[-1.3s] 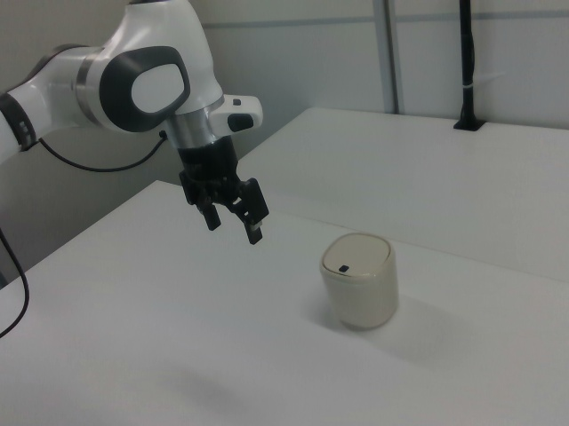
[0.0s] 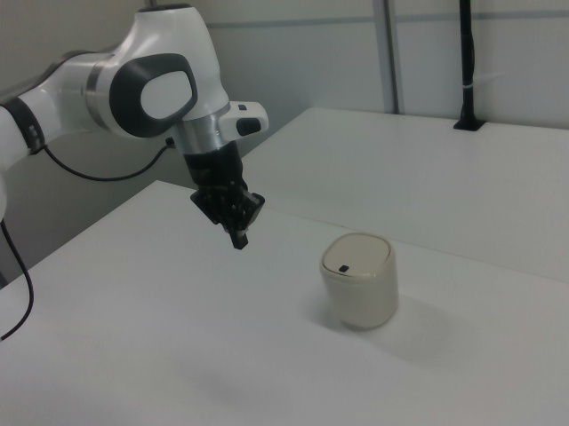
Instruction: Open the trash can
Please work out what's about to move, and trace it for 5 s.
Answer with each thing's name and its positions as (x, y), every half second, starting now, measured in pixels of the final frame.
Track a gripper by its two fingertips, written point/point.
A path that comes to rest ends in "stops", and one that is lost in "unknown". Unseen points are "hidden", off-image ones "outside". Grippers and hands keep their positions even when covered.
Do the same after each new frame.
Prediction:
cream trash can lid: (357, 254) (357, 254) (357, 254) (357, 255) (357, 252) (357, 243) (359, 233) (362, 223) stops
gripper: (244, 245)/(243, 245) (280, 240)/(280, 240) (326, 249)/(325, 249) (354, 259)/(353, 259) (358, 265)/(358, 265) (358, 245)/(358, 245) (308, 219)/(308, 219) (240, 216)/(240, 216) (227, 219)/(214, 215) (236, 225)/(202, 215) (235, 227)/(196, 216)

